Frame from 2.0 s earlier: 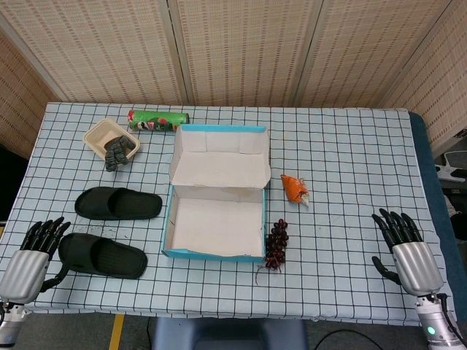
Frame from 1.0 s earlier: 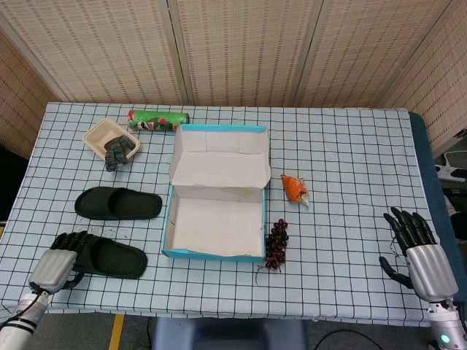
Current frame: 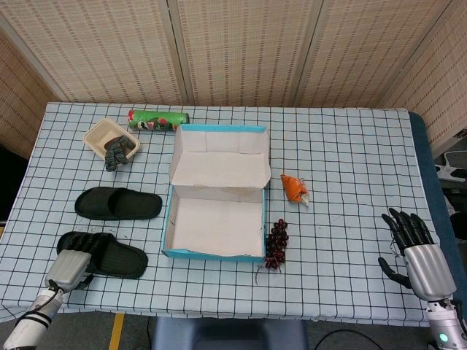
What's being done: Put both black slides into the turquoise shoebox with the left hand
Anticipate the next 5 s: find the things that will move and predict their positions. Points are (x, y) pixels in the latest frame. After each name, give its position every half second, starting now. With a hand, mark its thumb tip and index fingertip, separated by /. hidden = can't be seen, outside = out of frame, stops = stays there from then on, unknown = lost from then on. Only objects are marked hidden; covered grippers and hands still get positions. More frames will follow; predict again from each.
black slide sandal: (102, 255) (104, 255) (98, 243) (107, 230) (154, 224) (201, 220) (215, 213) (218, 208) (221, 206) (211, 206) (207, 210)
turquoise shoebox: (217, 193) (217, 193) (217, 193) (217, 193) (217, 193) (217, 193) (217, 193) (217, 193) (217, 193) (212, 190) (207, 187)
left robot hand: (93, 275)/(108, 236) (94, 272)/(102, 241) (88, 261)/(90, 233) (96, 248)/(98, 218) (140, 241)/(146, 211) (185, 236)/(197, 206) (202, 229)/(218, 200) (206, 224)/(222, 195) (209, 222)/(223, 193) (200, 222)/(215, 193) (200, 227)/(213, 198)

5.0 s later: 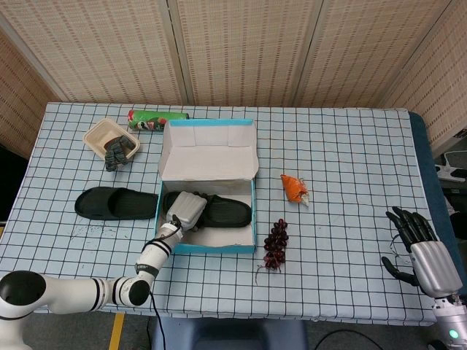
black slide sandal: (118, 203) (118, 203) (118, 203) (118, 203) (118, 203) (118, 203) (119, 204) (118, 201) (113, 194) (127, 199) (166, 211)
left robot hand: (200, 227)/(213, 198) (203, 229)/(219, 196) (194, 227)/(217, 185) (167, 216)/(189, 170) (114, 215)/(121, 172) (102, 223)/(110, 183) (105, 223)/(114, 188) (103, 219)/(111, 188) (98, 214)/(99, 181) (110, 220)/(110, 184) (142, 229)/(151, 193)
right robot hand: (383, 257)/(386, 212) (384, 257)/(387, 212) (384, 258)/(387, 213) (385, 259)/(388, 214) (382, 262)/(386, 217) (382, 263)/(385, 217) (382, 262)/(385, 217) (381, 263)/(385, 217) (381, 263)/(385, 218) (379, 264)/(382, 219) (376, 265)/(378, 220)

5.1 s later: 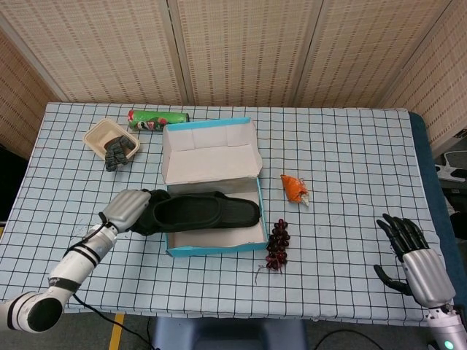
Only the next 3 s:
black slide sandal: (215, 210) (215, 210) (212, 212) (208, 213) (203, 214) (204, 215) (215, 205)
black slide sandal: (174, 214) (215, 231) (213, 234) (207, 238) (202, 241) (204, 241) (217, 230)
turquoise shoebox: (214, 187) (214, 187) (211, 189) (206, 191) (202, 191) (204, 192) (215, 182)
left robot hand: (149, 230)/(161, 195) (180, 241)/(201, 209) (178, 244)/(198, 216) (176, 246)/(195, 220) (174, 246)/(193, 223) (177, 245)/(197, 222) (185, 236)/(205, 214)

